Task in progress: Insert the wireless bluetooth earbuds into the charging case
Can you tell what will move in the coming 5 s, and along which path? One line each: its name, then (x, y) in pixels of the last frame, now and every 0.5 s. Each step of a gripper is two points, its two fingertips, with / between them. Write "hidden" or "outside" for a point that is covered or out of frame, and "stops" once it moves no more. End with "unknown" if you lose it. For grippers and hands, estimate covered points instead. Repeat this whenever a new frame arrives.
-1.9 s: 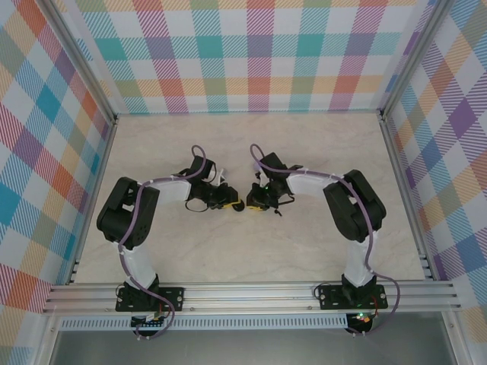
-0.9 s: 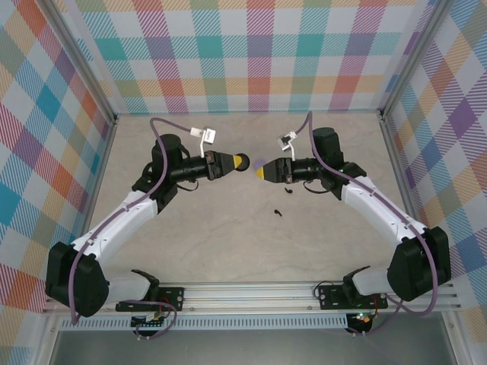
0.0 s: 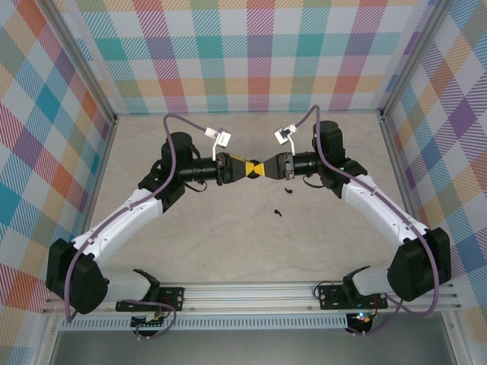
black charging case: (253, 169) (253, 167) (253, 165) (253, 166) (254, 169) (255, 170) (254, 176) stops
robot's left gripper: (251, 165)/(254, 167) (251, 163)/(254, 166) (250, 163)/(254, 167) (252, 167)/(255, 170) (254, 170)/(256, 172) (251, 172)/(253, 175) (253, 176)/(255, 181) (253, 176)/(255, 181) (253, 178)/(255, 183) stops
robot's right gripper: (255, 170)/(256, 169) (255, 169)/(256, 168) (256, 166)/(257, 166) (256, 167)/(257, 166) (257, 170)/(259, 169) (264, 169)/(270, 166) (261, 178)/(268, 173) (258, 180)/(266, 175) (260, 176)/(270, 171) (262, 173)/(273, 168) (279, 162)/(294, 160)

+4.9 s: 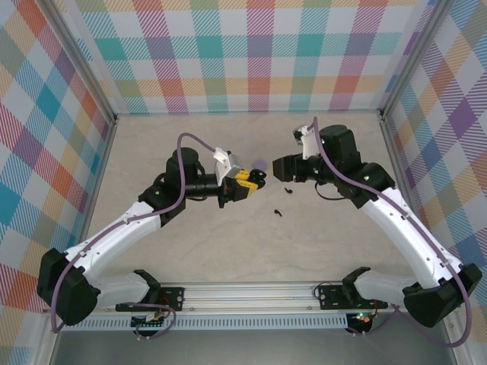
robot's right gripper: (273, 165)/(287, 161) (281, 176)/(295, 176) (280, 194)/(287, 195) (281, 195)/(286, 195) (287, 193)/(291, 194) (293, 189)/(296, 189) (293, 185)/(297, 185) (285, 182)/(294, 183) (286, 186)/(294, 187) stops

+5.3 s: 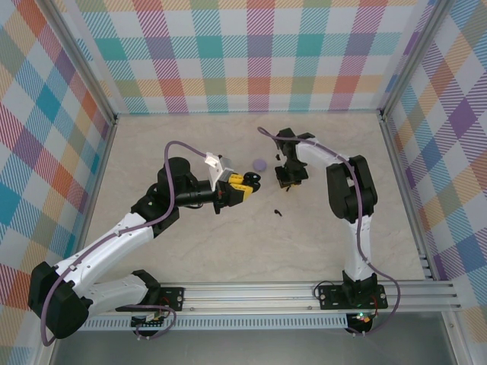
black charging case: (252, 182) (252, 182) (252, 182) (252, 182) (252, 182) (252, 182) (252, 182) (254, 182) (259, 182) (262, 180) (264, 179)
robot's left gripper: (249, 185)/(251, 189) (249, 185)/(251, 189) (249, 185)/(251, 189) (249, 185)/(251, 189) (249, 185)/(251, 189) (250, 183)/(252, 187) (251, 184)/(253, 187) (251, 184)/(254, 187) (258, 183)/(260, 186) (262, 180)/(264, 183) (264, 182)/(266, 185)
robot's right gripper: (284, 187)/(288, 186) (278, 190)/(287, 187) (279, 189)/(287, 189) (280, 188)/(287, 189) (282, 188)/(286, 189) (285, 192)/(289, 192) (283, 184)/(287, 185) (281, 173)/(285, 173) (276, 167)/(280, 167) (270, 168)/(274, 167) (267, 168)/(271, 167)

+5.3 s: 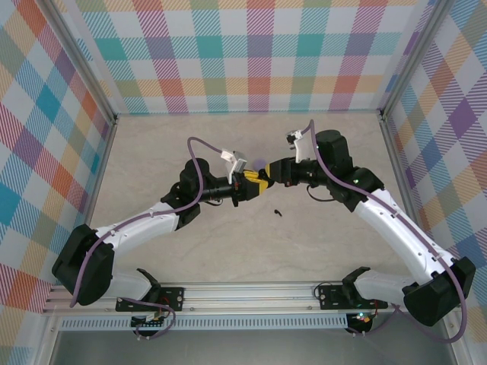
black charging case: (266, 178) (266, 178) (265, 177) (265, 177) (264, 176) (264, 175) (263, 173) (263, 173) (263, 173) (262, 172) (256, 173)
robot's left gripper: (265, 180)/(267, 184) (265, 180)/(266, 183) (265, 179)/(267, 182) (264, 179)/(266, 182) (264, 178)/(266, 181) (264, 177)/(266, 180) (263, 175)/(265, 178) (263, 175)/(265, 178) (262, 175)/(264, 178) (261, 174)/(264, 177) (256, 174)/(259, 177)
robot's right gripper: (266, 169)/(270, 168) (266, 169)/(269, 168) (265, 169)/(269, 168) (265, 170)/(268, 169) (264, 170)/(268, 169) (264, 170)/(268, 169) (263, 172)/(268, 170) (261, 174)/(269, 171) (265, 173)/(276, 170) (269, 172)/(280, 169) (279, 167)/(291, 165)

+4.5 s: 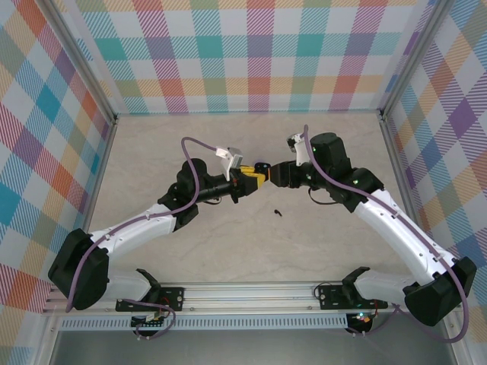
black charging case: (262, 172) (256, 173) (249, 175) (243, 176) stops
black earbud: (264, 173) (258, 173) (251, 175) (245, 176) stops
robot's left gripper: (261, 174)/(264, 177) (256, 174)/(259, 177) (246, 178)/(249, 181) (241, 179)/(244, 182) stops
robot's right gripper: (269, 172)/(280, 169) (279, 167)/(291, 165) (278, 198)/(290, 197) (276, 216)/(285, 214) (272, 212)/(281, 210) (274, 210)/(281, 209) (276, 210)/(283, 208) (276, 213)/(283, 212) (278, 212)/(282, 211) (273, 203)/(278, 202) (272, 204)/(279, 201)

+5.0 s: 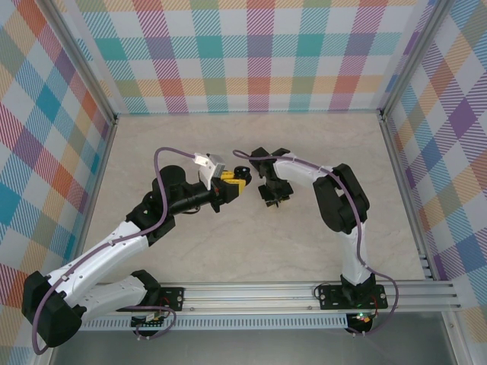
black charging case: (242, 176) (242, 176) (242, 176) (242, 176) (242, 176) (242, 176) (242, 176) (242, 176) (242, 179) (246, 183) (251, 183)
black earbud: (244, 176) (244, 176) (244, 176) (244, 176) (244, 176) (244, 176) (244, 176) (244, 176) (244, 179) (249, 183) (253, 183)
robot's left gripper: (241, 179)/(244, 182) (241, 179)/(244, 182) (241, 179)/(244, 182) (241, 179)/(244, 183) (241, 179)/(244, 183) (241, 179)/(244, 183) (240, 179)/(243, 182) (239, 178)/(242, 181) (240, 181)/(244, 182) (244, 185)/(247, 187) (251, 185)/(253, 187)
robot's right gripper: (272, 204)/(279, 201) (269, 200)/(277, 199) (270, 200)/(277, 199) (270, 202)/(277, 200) (270, 202)/(277, 201) (271, 203)/(277, 202) (271, 203)/(276, 202) (278, 203)/(280, 203) (283, 187)/(285, 187) (274, 171)/(277, 170) (261, 169)/(264, 168)

